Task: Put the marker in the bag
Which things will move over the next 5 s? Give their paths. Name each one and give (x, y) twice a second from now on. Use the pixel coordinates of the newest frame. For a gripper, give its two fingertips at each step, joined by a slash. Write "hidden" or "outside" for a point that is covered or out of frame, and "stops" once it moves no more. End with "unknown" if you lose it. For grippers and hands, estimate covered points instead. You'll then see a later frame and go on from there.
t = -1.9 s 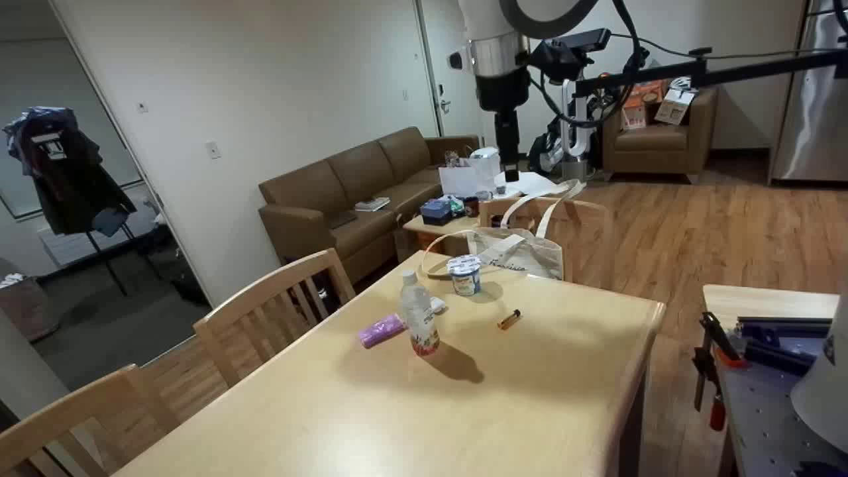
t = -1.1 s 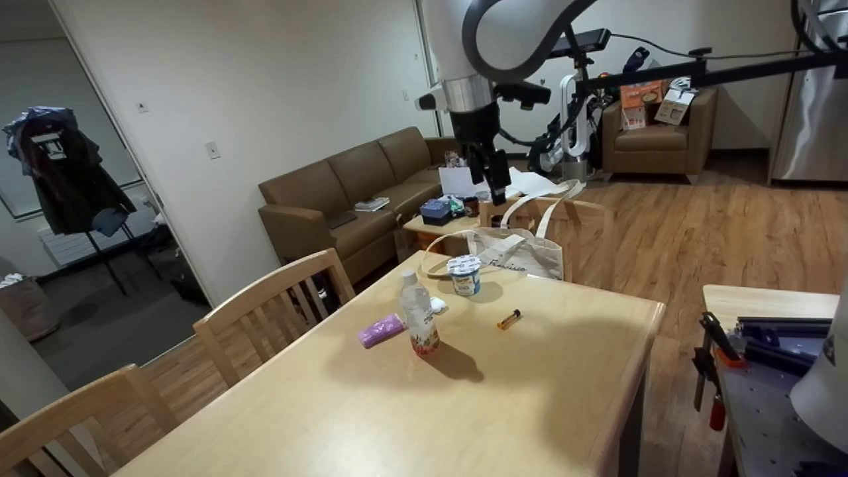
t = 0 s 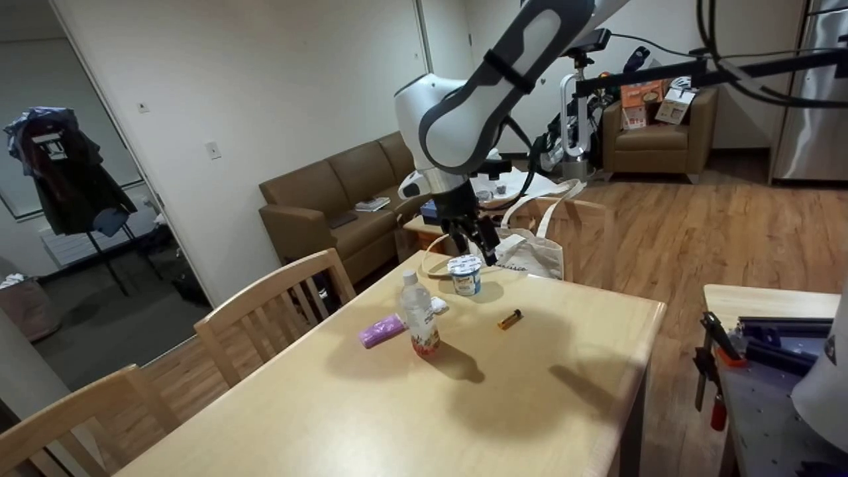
gripper: (466, 251)/(492, 263) (467, 278)/(488, 290) (466, 293)/(481, 306) (467, 290)/(479, 305) (485, 283)/(497, 295) (479, 301)/(489, 315) (487, 322)/(495, 339) (487, 318)/(494, 336) (498, 304)/(506, 321) stops

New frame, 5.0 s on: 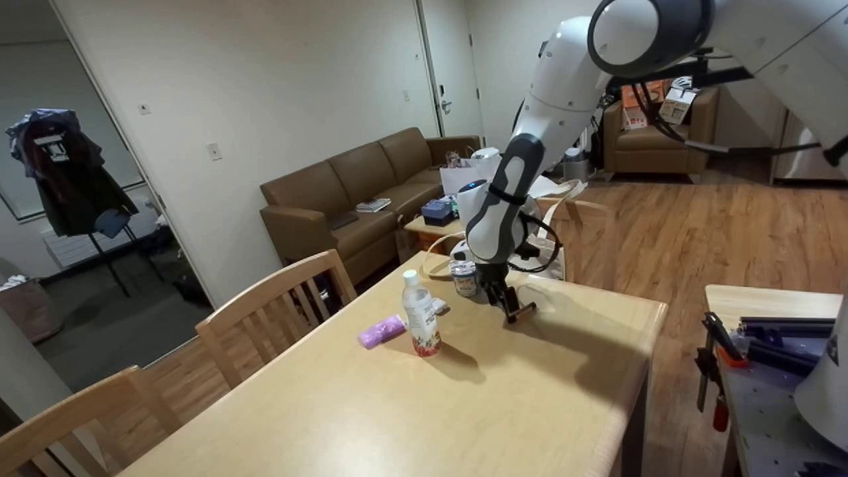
orange marker with black cap: (525, 311) (527, 310) (527, 310) (527, 310) (527, 310) (527, 310) (527, 310) (527, 311) (528, 292) (528, 272) (529, 255)
gripper: (495, 304)/(511, 321) (494, 304)/(513, 319) (493, 306)/(514, 322) (498, 317)/(520, 332) (503, 316)/(524, 332) (511, 312)/(529, 329) (516, 305)/(531, 322) (518, 306)/(530, 319) (521, 307)/(525, 312) (528, 291)/(529, 293) (529, 255)/(528, 255)

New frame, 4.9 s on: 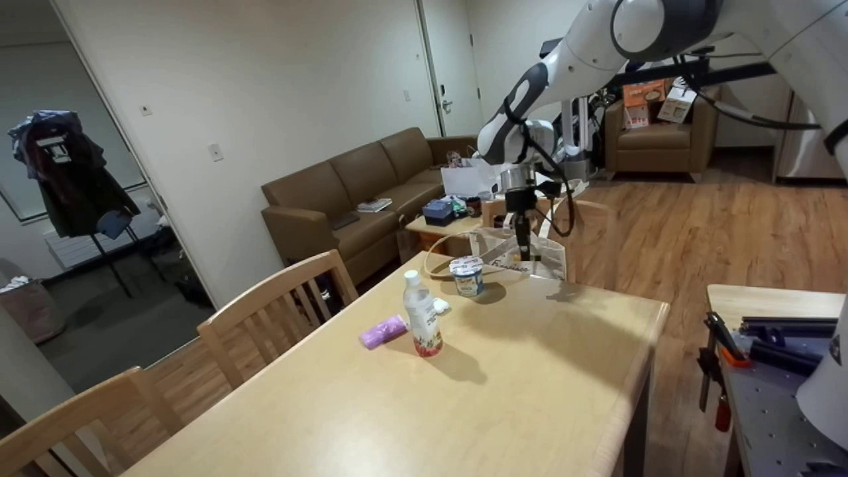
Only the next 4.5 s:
orange marker with black cap: (529, 257) (529, 250) (520, 247) (503, 232) (489, 231) (482, 218) (492, 218) (498, 237) hidden hidden
gripper: (526, 260)/(525, 261) (525, 253)/(524, 254) (516, 251)/(514, 252) (500, 231)/(498, 231) (489, 228)/(485, 228) (483, 224)/(479, 225) (499, 205)/(494, 206) (514, 227)/(510, 230) (505, 245)/(499, 252) (514, 228)/(500, 240)

